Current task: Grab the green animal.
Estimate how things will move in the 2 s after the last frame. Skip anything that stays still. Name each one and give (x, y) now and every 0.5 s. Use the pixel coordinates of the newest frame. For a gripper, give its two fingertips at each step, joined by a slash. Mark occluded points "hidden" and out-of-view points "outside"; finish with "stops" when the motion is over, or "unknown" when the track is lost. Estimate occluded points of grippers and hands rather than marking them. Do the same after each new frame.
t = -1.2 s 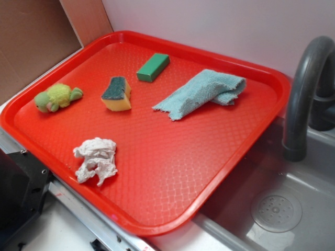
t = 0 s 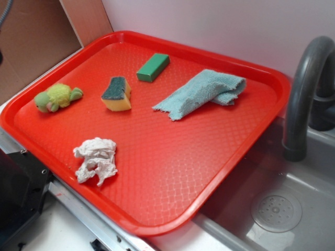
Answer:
robot's right gripper: outside/(3, 56) (24, 61)/(34, 82) (43, 84)/(54, 106) (57, 98)/(64, 116) (53, 96)/(62, 111)

